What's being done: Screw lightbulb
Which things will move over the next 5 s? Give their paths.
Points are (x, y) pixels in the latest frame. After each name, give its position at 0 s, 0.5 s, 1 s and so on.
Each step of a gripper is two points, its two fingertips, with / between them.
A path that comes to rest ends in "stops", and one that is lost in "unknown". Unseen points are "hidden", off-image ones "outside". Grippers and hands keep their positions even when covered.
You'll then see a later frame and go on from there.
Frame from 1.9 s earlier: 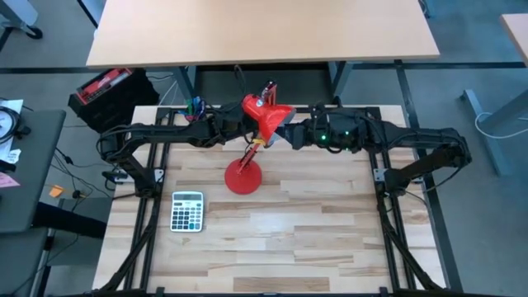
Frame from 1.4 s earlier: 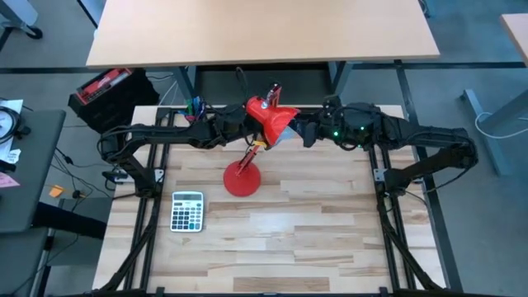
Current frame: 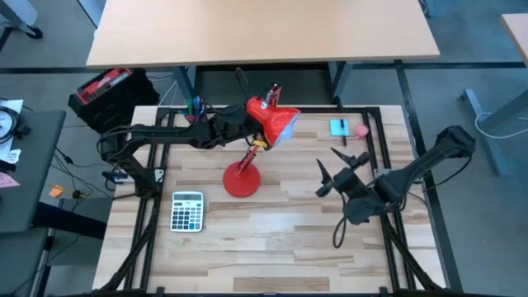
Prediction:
robot's left gripper: (281, 117)/(282, 120) (283, 122)/(284, 125) (285, 124)/(286, 127) (287, 128)/(288, 131) stops
robot's right gripper: (317, 159)/(330, 148) (303, 166)/(313, 152) (289, 157)/(295, 147) (289, 150)/(294, 139) (284, 146)/(289, 136) (283, 146)/(287, 136) (281, 148)/(285, 134) (283, 145)/(288, 132) (282, 145)/(285, 133) (278, 145)/(288, 131) (276, 140)/(291, 126)

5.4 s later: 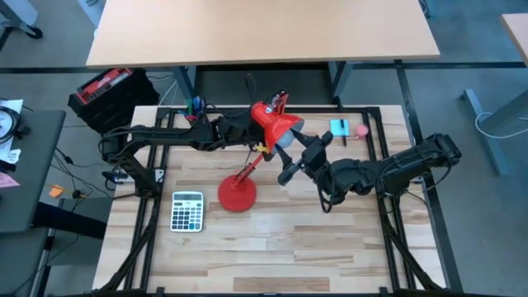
robot's right gripper: (277, 138)/(291, 126) (277, 140)/(292, 128) (277, 142)/(292, 128) (277, 140)/(291, 130) (274, 143)/(295, 127) (280, 160)/(299, 138) (286, 157)/(294, 141) (287, 148)/(293, 132) (285, 148)/(290, 132) stops

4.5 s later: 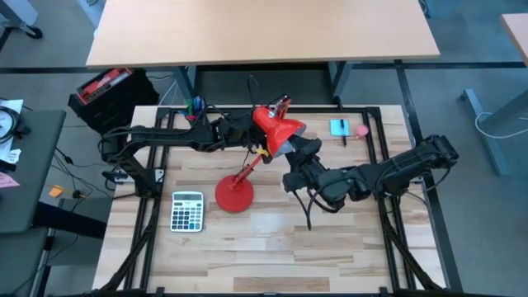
robot's right gripper: (284, 147)/(286, 134) (281, 146)/(288, 133) (280, 144)/(293, 130) (281, 140)/(298, 128) (281, 143)/(298, 130) (278, 145)/(301, 128) (279, 154)/(299, 134) (287, 157)/(292, 141) (286, 148)/(289, 132) stops

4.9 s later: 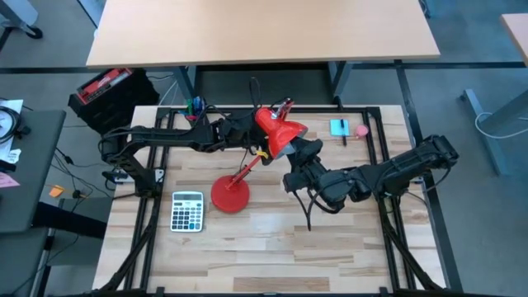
robot's right gripper: (285, 146)/(287, 135) (281, 146)/(291, 131) (278, 145)/(294, 130) (279, 145)/(296, 129) (284, 159)/(304, 139) (321, 190)/(339, 165) (330, 173)/(345, 157) (302, 175)/(316, 155) (297, 158)/(301, 146) (297, 155)/(303, 142) (294, 156)/(299, 143)

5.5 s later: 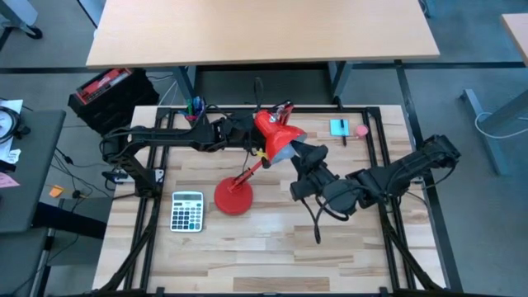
white lightbulb: hidden hidden (501, 295) (449, 263) (463, 256) (475, 274) (468, 287) (450, 281) (446, 264) (456, 257) (470, 262)
robot's right gripper: (289, 154)/(291, 142) (285, 151)/(286, 139) (282, 150)/(288, 136) (278, 148)/(291, 131) (274, 146)/(290, 132) (274, 145)/(290, 134) (274, 145)/(290, 134) (272, 153)/(293, 137) (279, 166)/(299, 143) (292, 165)/(298, 149) (289, 153)/(292, 137)

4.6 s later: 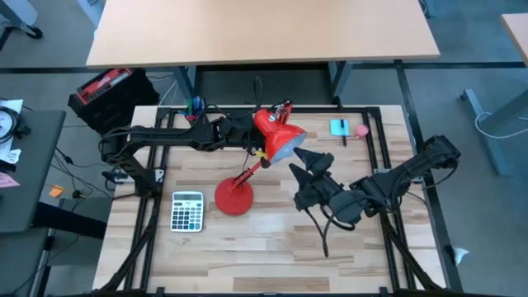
white lightbulb: (459, 255) (474, 265) (476, 282) (468, 287) (454, 285) (452, 276) (452, 265) (452, 255) (461, 255) (472, 263) (476, 273)
robot's right gripper: (290, 162)/(295, 146) (288, 152)/(291, 137) (285, 150)/(287, 137) (282, 150)/(285, 136) (277, 149)/(289, 132) (274, 151)/(291, 133) (277, 158)/(293, 139) (289, 160)/(299, 143) (287, 154)/(289, 142) (285, 148)/(286, 136) (283, 146)/(287, 133)

